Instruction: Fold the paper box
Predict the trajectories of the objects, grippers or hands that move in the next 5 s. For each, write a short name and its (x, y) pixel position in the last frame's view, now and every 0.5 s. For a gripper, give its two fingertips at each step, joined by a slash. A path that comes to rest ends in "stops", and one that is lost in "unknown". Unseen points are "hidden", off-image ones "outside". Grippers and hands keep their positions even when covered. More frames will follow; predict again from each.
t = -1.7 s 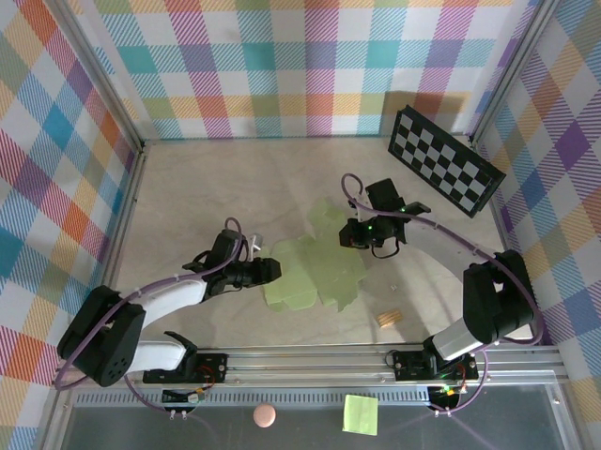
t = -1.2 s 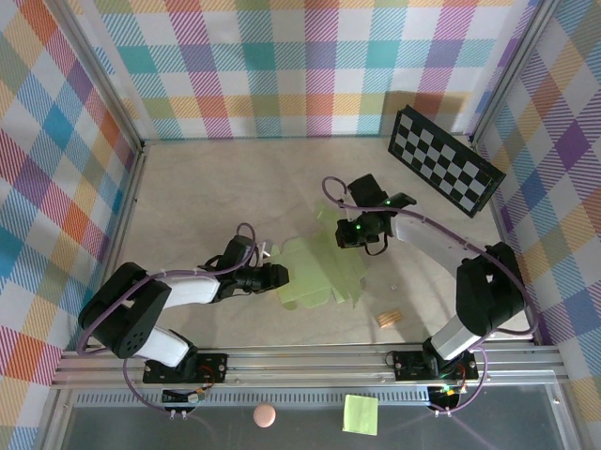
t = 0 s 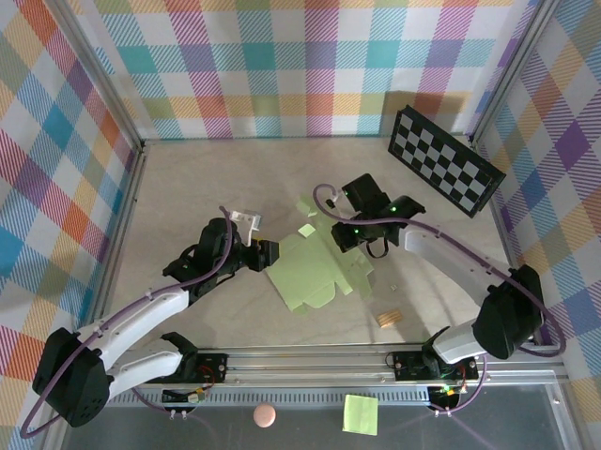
light green paper box: (318, 261) (316, 267) (313, 274) (313, 276) (314, 278) stops
robot's left gripper: (265, 242)/(279, 246) (258, 229)/(277, 242) (265, 221)/(283, 236) (283, 228)/(286, 231) (292, 237)/(293, 237) (298, 243)/(298, 243) (300, 245)/(300, 246) stops
robot's right gripper: (338, 237)/(339, 236) (334, 249)/(334, 248) (331, 250)/(331, 249) (329, 247)/(330, 246) (333, 250)/(334, 249) (335, 254)/(336, 254) (337, 254)/(338, 253) (336, 250)/(337, 249) (337, 250)/(337, 249) (329, 245)/(335, 239) (335, 232)/(340, 228)

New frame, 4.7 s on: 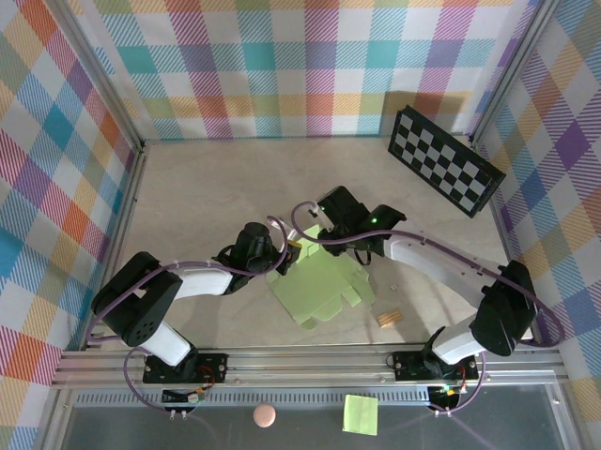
light green paper box: (318, 277) (318, 277) (321, 277) (326, 277) (329, 277) (332, 277) (333, 277) (330, 278) (317, 278) stops
robot's left gripper: (300, 248)/(300, 248) (300, 248)/(300, 248) (300, 248)/(300, 248) (300, 248)/(300, 248) (300, 248)/(301, 249) (301, 248)/(301, 248) (301, 248)/(301, 248) (301, 245)/(301, 246) (302, 246)/(303, 247) (302, 258)/(307, 263) (303, 262)/(309, 268)
robot's right gripper: (328, 239)/(335, 233) (342, 230)/(346, 227) (331, 246)/(336, 243) (329, 250)/(339, 245) (330, 249)/(340, 243) (333, 245)/(345, 239) (341, 237)/(352, 233) (339, 252)/(349, 249) (335, 257)/(341, 256) stops

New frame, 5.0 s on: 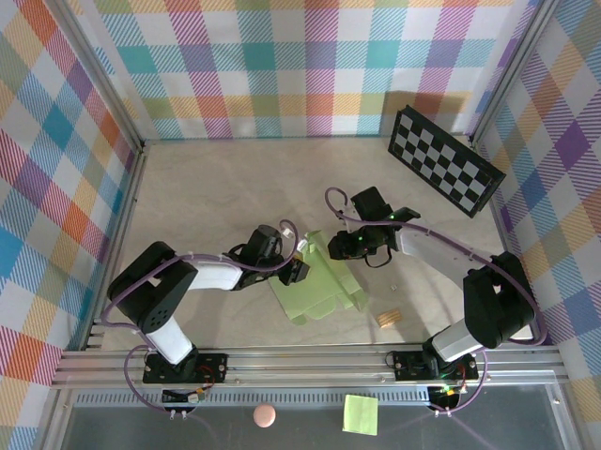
robot's left gripper: (303, 262)/(309, 268) (310, 252)/(316, 258) (302, 254)/(308, 262) (288, 233)/(295, 246) (288, 237)/(289, 253) (301, 233)/(301, 249) (306, 238)/(306, 251) (306, 243)/(306, 259) (300, 251)/(299, 269) (298, 240)/(298, 256) (298, 235)/(297, 251)

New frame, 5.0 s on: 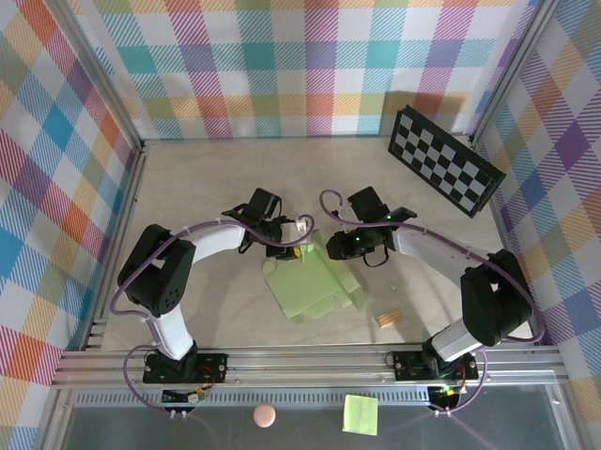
robot's left gripper: (298, 235)/(298, 251) (307, 231)/(308, 247) (310, 240)/(310, 249) (314, 240)/(315, 244) (315, 240)/(315, 241) (307, 233)/(317, 247) (281, 235)/(296, 248) (264, 244)/(281, 255) (261, 248)/(278, 259) (258, 247)/(277, 257) (226, 243)/(248, 243)
robot's right gripper: (331, 254)/(337, 252) (330, 254)/(336, 252) (329, 255)/(335, 252) (327, 256)/(335, 254) (332, 254)/(338, 253) (330, 254)/(339, 252) (319, 240)/(338, 235) (308, 240)/(329, 233) (310, 243)/(325, 237) (314, 242)/(325, 237) (298, 243)/(307, 233)

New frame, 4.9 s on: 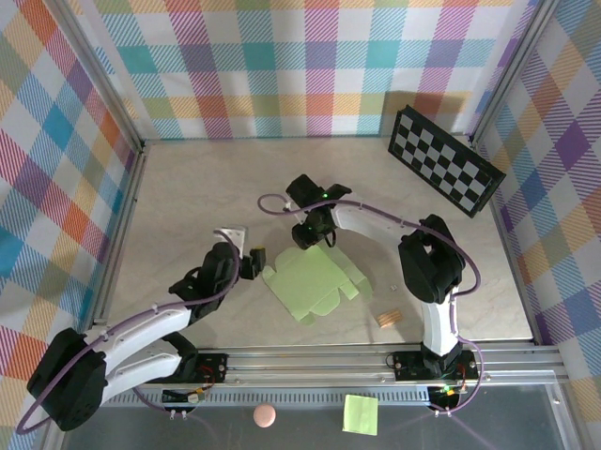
light green paper box: (315, 277) (301, 273) stops
robot's left gripper: (237, 244)/(259, 248) (207, 251)/(227, 246) (210, 253)/(230, 248) (220, 248)/(238, 244) (245, 238)/(259, 235) (266, 237)/(275, 236) (267, 242)/(272, 242) (267, 244)/(272, 243) (267, 244)/(272, 243) (262, 245)/(270, 244) (262, 248)/(270, 247)
robot's right gripper: (304, 242)/(314, 233) (275, 247)/(277, 235) (270, 255)/(271, 243) (269, 254)/(274, 233) (298, 231)/(313, 218) (315, 227)/(331, 220) (319, 230)/(336, 226) (320, 246)/(337, 244) (312, 250)/(326, 251) (312, 245)/(319, 247) (312, 246)/(319, 247)

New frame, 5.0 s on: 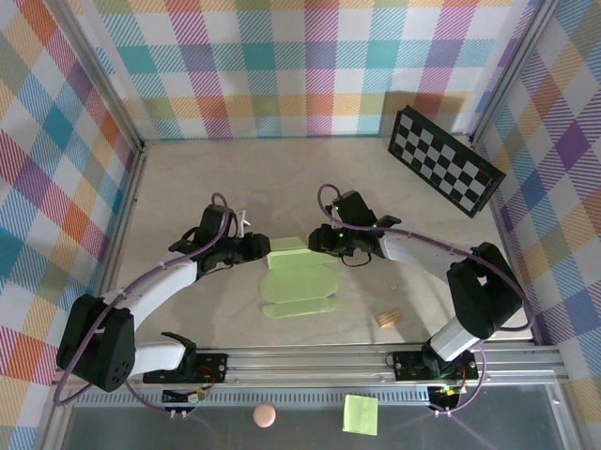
robot's right gripper: (312, 246)/(319, 247) (318, 245)/(328, 247) (340, 255)/(353, 258) (329, 250)/(340, 254) (328, 249)/(335, 251) (318, 248)/(324, 251) (313, 254)/(320, 257) (312, 252)/(316, 254) (306, 252)/(312, 256) (305, 254)/(313, 257) (314, 259)/(323, 261)

